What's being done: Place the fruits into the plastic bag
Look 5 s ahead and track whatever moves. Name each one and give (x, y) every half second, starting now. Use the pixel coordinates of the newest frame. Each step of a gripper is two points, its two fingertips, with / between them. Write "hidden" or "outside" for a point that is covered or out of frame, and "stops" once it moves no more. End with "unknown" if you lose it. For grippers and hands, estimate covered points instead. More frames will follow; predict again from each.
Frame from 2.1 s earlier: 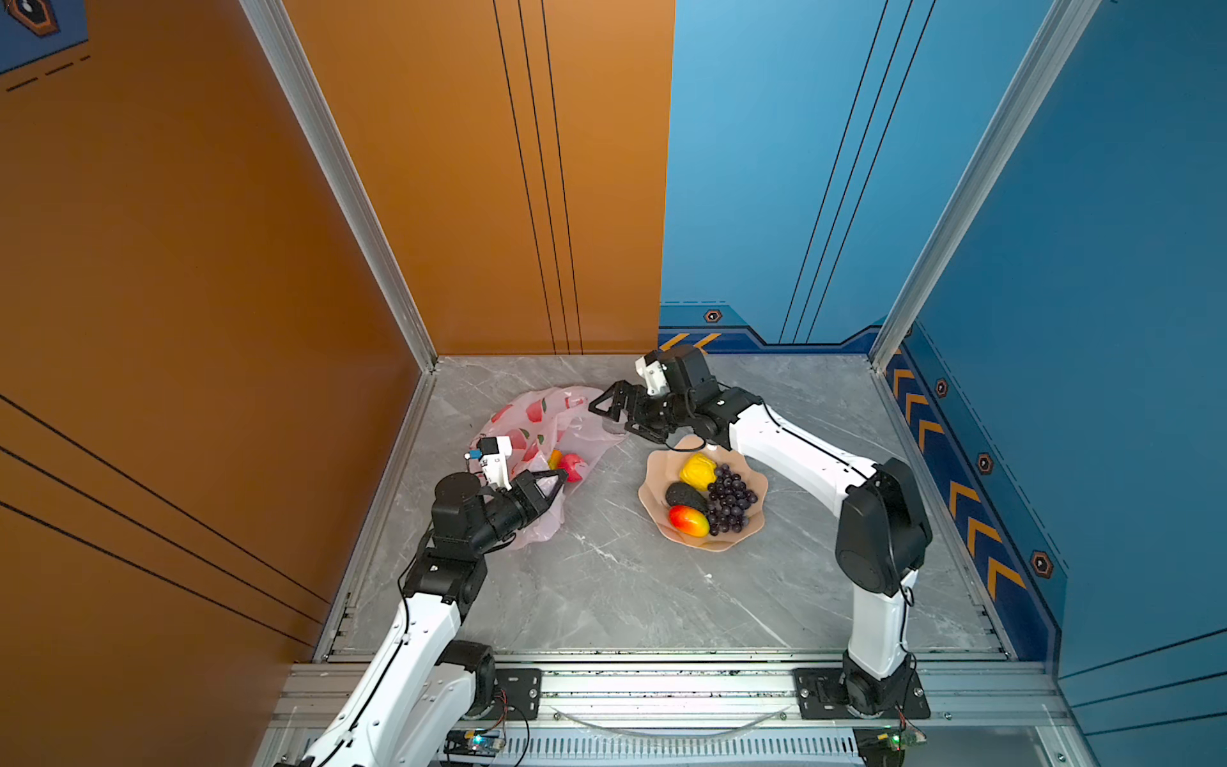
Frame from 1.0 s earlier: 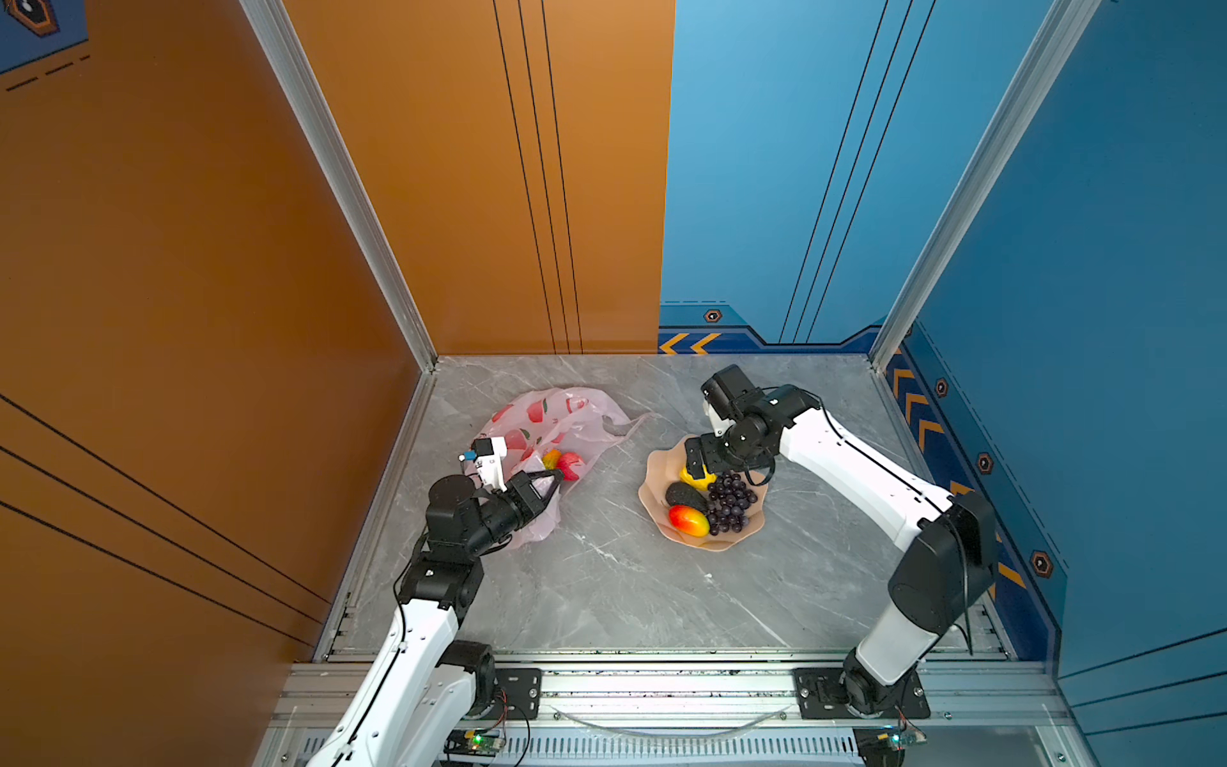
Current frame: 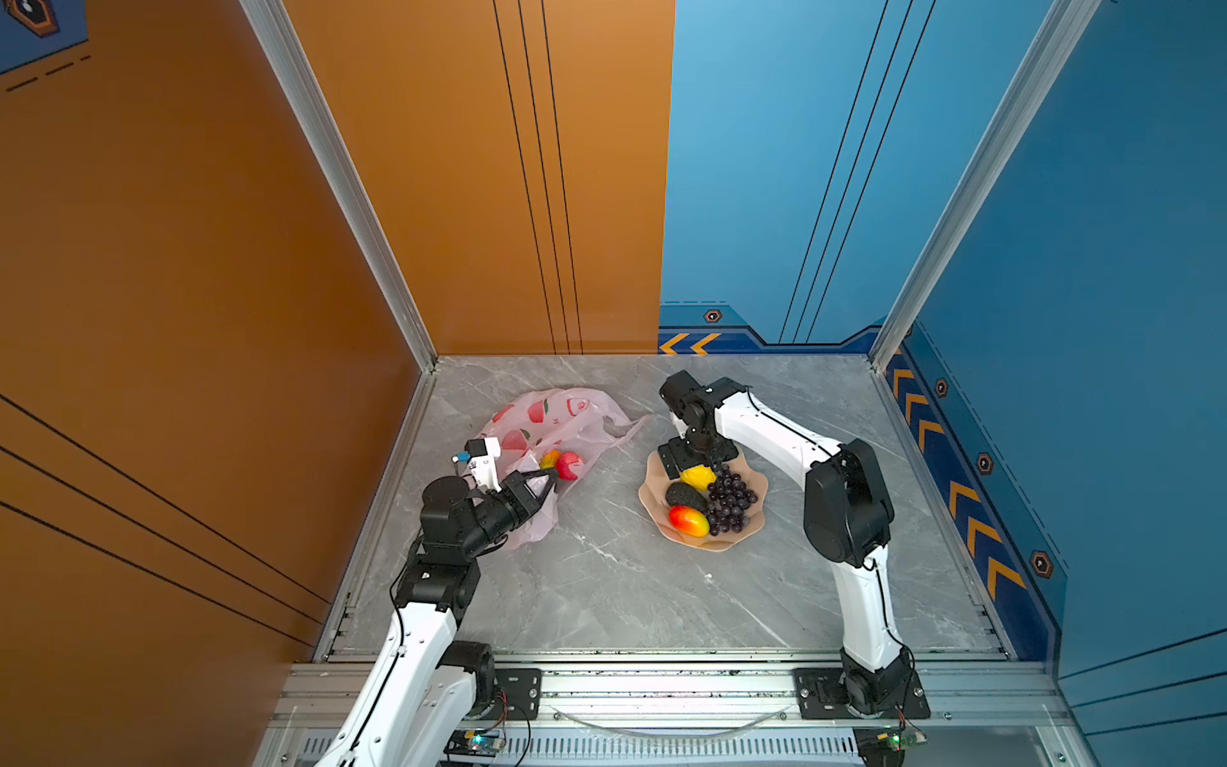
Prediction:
yellow lemon: (698, 476) (699, 476) (701, 472) (704, 468) (699, 459) (676, 433) (650, 432) (608, 443) (576, 471) hidden hidden
robot's left gripper: (555, 472)/(556, 471) (556, 472)/(556, 472) (556, 472)/(556, 472) (556, 472)/(556, 472) (556, 472)/(556, 472) (558, 475)/(558, 474) (557, 476)/(557, 476) (556, 477)/(557, 476) (556, 474)/(556, 473) (571, 477)/(571, 477) (604, 489)/(604, 489)
robot's right gripper: (672, 475)/(714, 460) (678, 477)/(715, 464) (683, 475)/(711, 465) (686, 459)/(714, 451) (681, 455)/(709, 455) (663, 417)/(683, 428) (649, 414)/(664, 428) (598, 422)/(610, 438) (556, 460)/(570, 475) (539, 468)/(556, 482) (531, 468)/(549, 481)

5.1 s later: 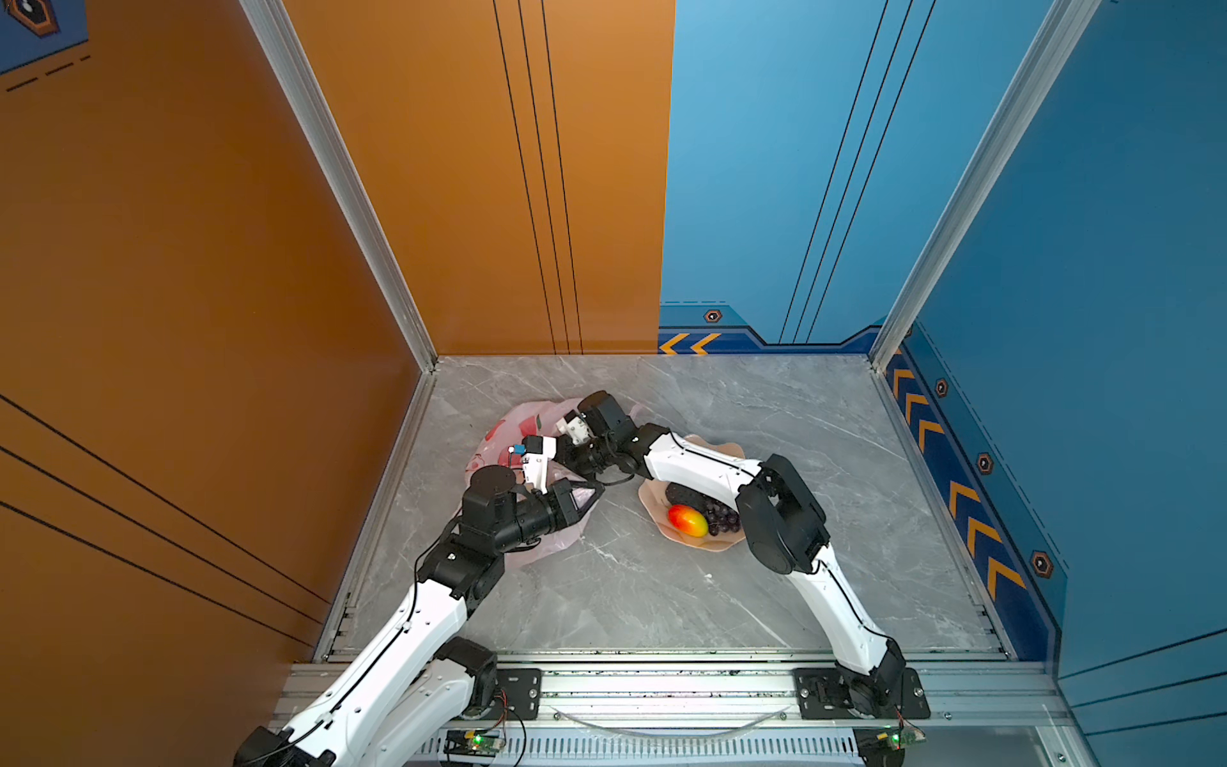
pink plastic bag: (537, 474) (525, 489) (525, 491) (526, 491) (532, 491) (534, 491) (535, 491) (535, 491) (540, 486) (559, 439) (571, 442)
yellow lemon: hidden hidden hidden (543, 517) (544, 526) (544, 527) (543, 525) (543, 525) (543, 517) (554, 474) (569, 479)
red apple: hidden hidden hidden (566, 474) (566, 474) (566, 474) (566, 474) (566, 473) (573, 468) (596, 414) (597, 436)
orange-green papaya: hidden hidden hidden (544, 497) (544, 502) (544, 502) (544, 502) (545, 502) (549, 496) (556, 460) (571, 454)
robot's left gripper: (603, 488)/(604, 488) (596, 482)/(596, 482) (570, 483)/(570, 482) (531, 498)/(532, 498) (528, 498)/(528, 497) (528, 498)/(528, 497) (526, 495)/(527, 494) (526, 494)/(526, 493) (526, 492)/(527, 491) (518, 443)/(519, 442) (529, 454)/(529, 454)
robot's right gripper: (526, 472)/(545, 484) (506, 486)/(539, 505) (521, 482)/(554, 501) (539, 469)/(573, 487) (592, 437)/(634, 442) (616, 440)/(657, 440) (614, 432)/(643, 433) (621, 438)/(639, 439) (639, 433)/(640, 433) (629, 347)/(630, 347) (658, 370)/(658, 370)

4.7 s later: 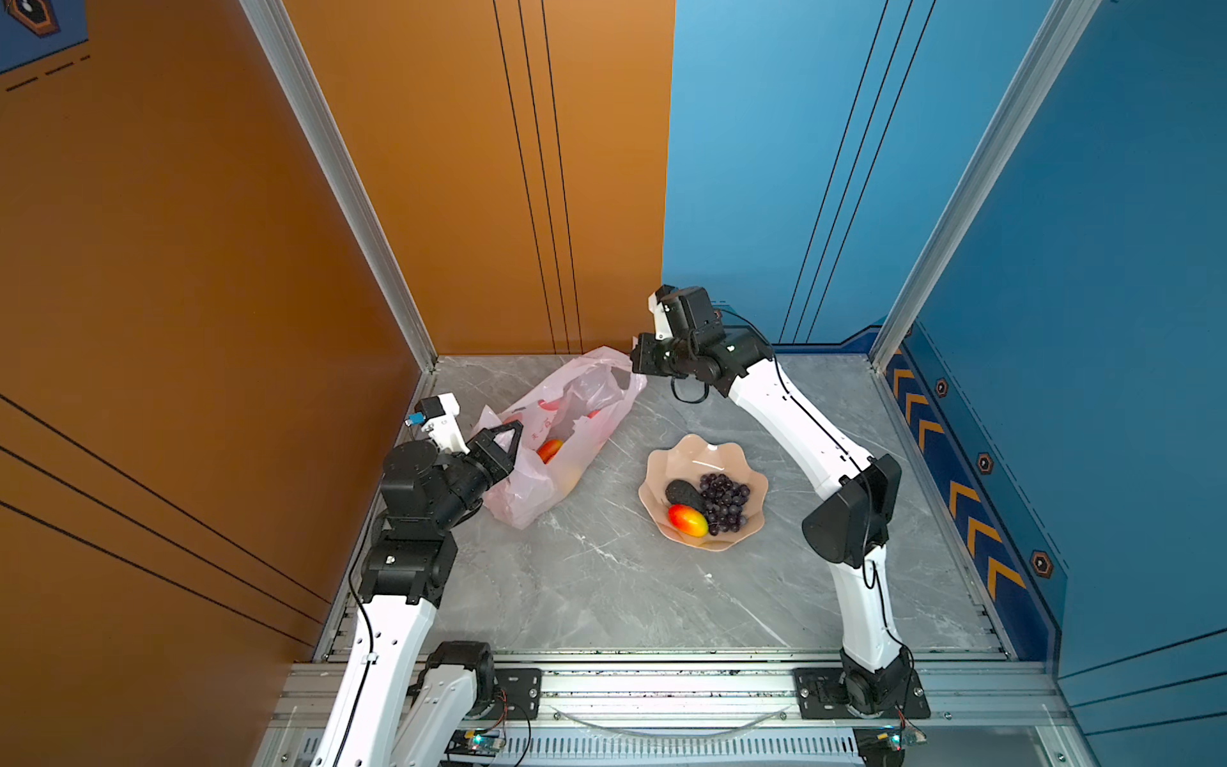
pink plastic bag: (558, 437) (577, 445) (584, 446) stops
red apple: (583, 426) (604, 441) stops
orange-green papaya: (548, 451) (583, 456) stops
robot's left gripper: (519, 425)/(520, 424) (536, 463)/(537, 462) (565, 466)/(566, 465) stops
robot's right gripper: (632, 356)/(634, 356) (673, 380)/(674, 380) (667, 381)/(707, 389) (695, 434)/(743, 427) (684, 517)/(725, 500) (681, 520)/(716, 505) (683, 528)/(713, 514) (677, 529)/(705, 516) (681, 527)/(708, 516) (674, 526)/(702, 514) (677, 524)/(697, 515)

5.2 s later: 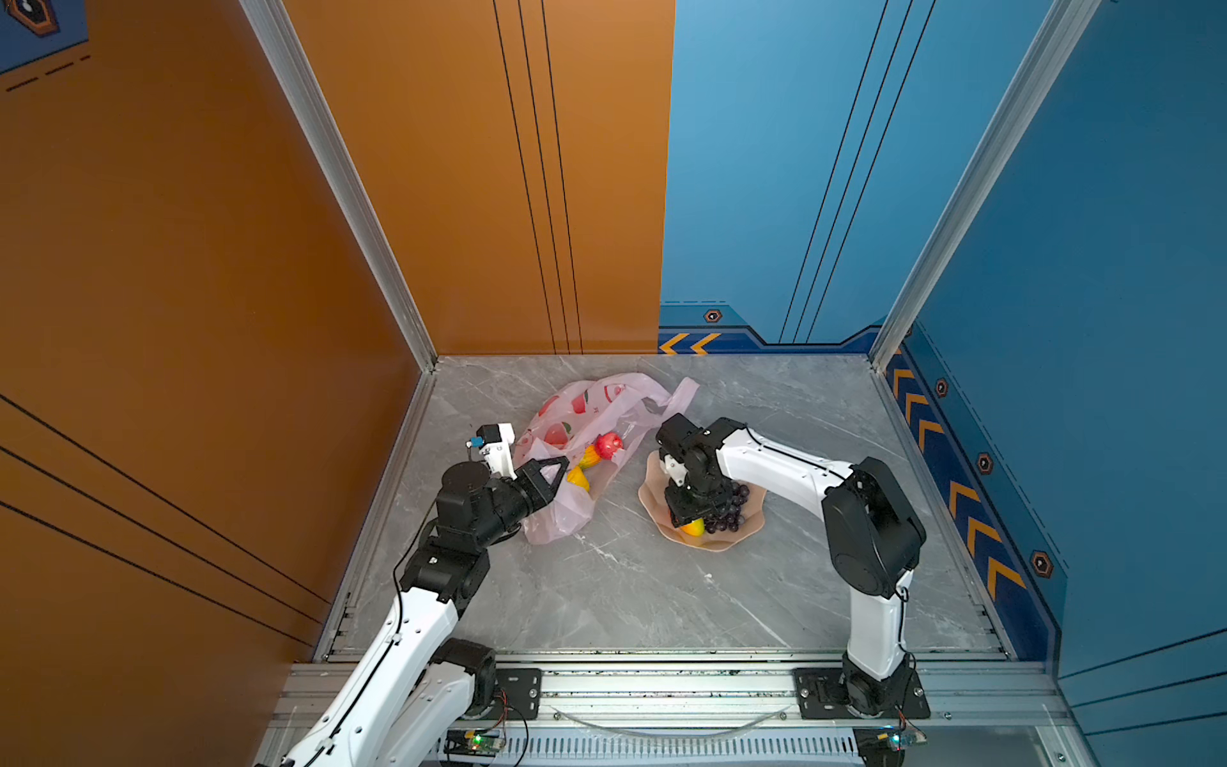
red-yellow mango: (690, 520) (697, 497) (703, 457) (691, 421) (639, 428) (610, 441) (605, 465) (604, 481) hidden hidden hidden
robot's left gripper: (567, 461)/(567, 460) (567, 460)/(567, 460) (568, 460)/(568, 460) (571, 460)/(571, 459) (575, 460)/(575, 460) (575, 460)/(576, 459) (579, 459)/(579, 458) (600, 463)/(600, 463) (625, 475)/(626, 475) stops
robot's right gripper: (677, 523)/(697, 515) (685, 496)/(704, 492) (699, 457)/(716, 461) (688, 417)/(698, 428) (633, 424)/(641, 436) (601, 436)/(609, 447) (602, 459)/(613, 469) (593, 473)/(606, 482) (600, 453)/(613, 463) (575, 463)/(594, 477) (567, 459)/(585, 476)

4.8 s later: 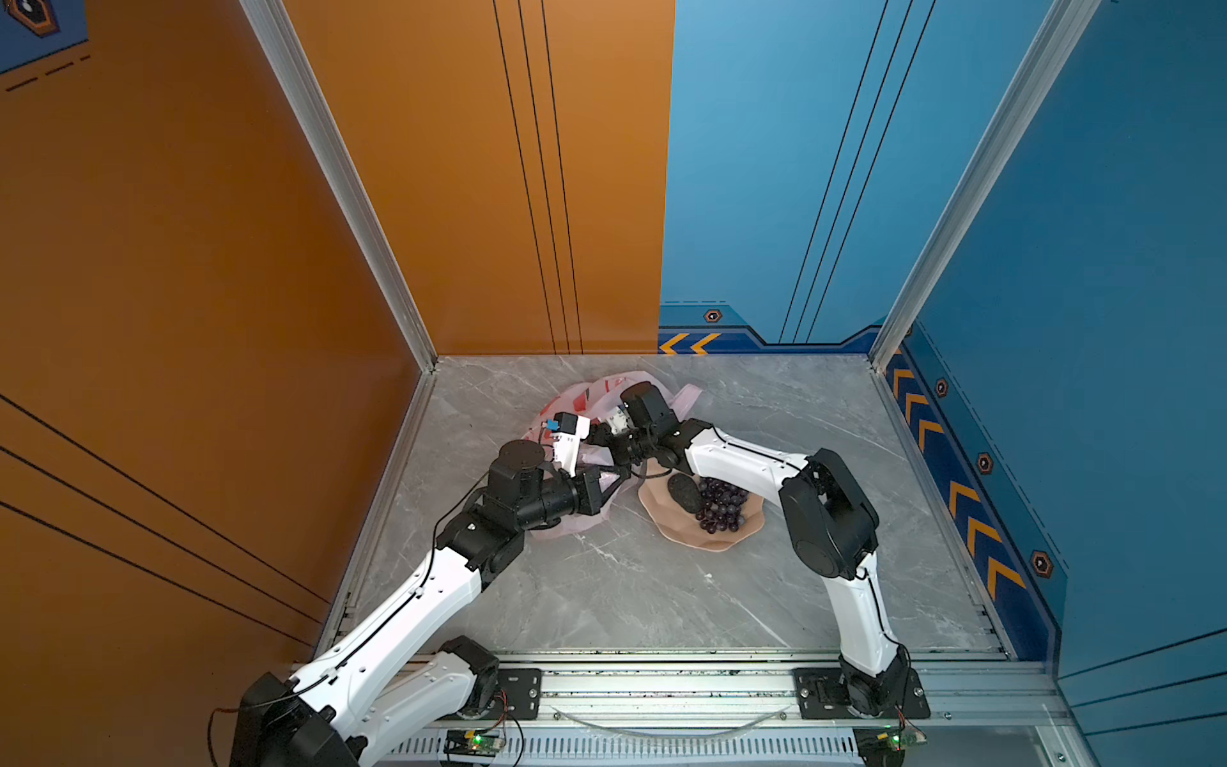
robot's left gripper: (627, 473)/(628, 473) (620, 471)/(620, 471) (611, 468)/(612, 468) stops
robot's right gripper: (562, 456)/(580, 472) (582, 455)/(600, 472) (616, 454)/(638, 466) (676, 480)/(715, 472) (669, 500)/(701, 477) (669, 495)/(698, 475) (672, 489)/(699, 474) (671, 492)/(694, 479) (672, 489)/(691, 479) (674, 478)/(693, 470) (680, 471)/(699, 466)

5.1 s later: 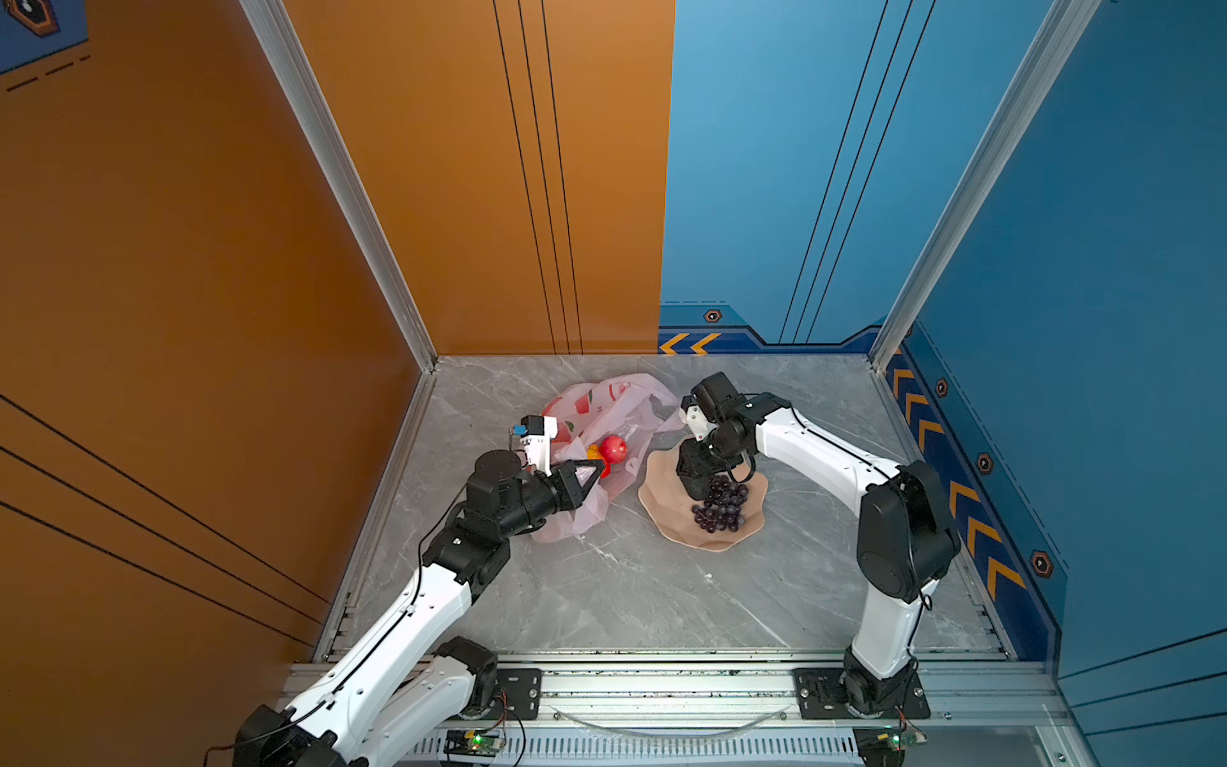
dark avocado: (694, 479) (696, 476) (692, 472) (705, 457) (711, 424) (696, 410) (658, 422) (628, 447) (621, 455) (619, 455) (599, 442)
robot's left gripper: (603, 464)/(604, 464) (605, 465)/(606, 465) (605, 465)/(606, 465) (606, 466)/(607, 465) (607, 466)/(607, 466) (610, 468)/(610, 467) (610, 468)/(611, 468) (610, 462)/(611, 462) (616, 464)/(617, 463) (626, 471)/(627, 471) (628, 470)/(628, 470)
robot's right gripper: (682, 471)/(701, 467) (683, 467)/(702, 465) (683, 460)/(700, 463) (700, 444)/(712, 454) (711, 407)/(717, 419) (698, 394)/(703, 407) (660, 401)/(666, 413) (617, 437)/(627, 448) (602, 458)/(615, 468) (594, 460)/(608, 471) (571, 455)/(593, 471)

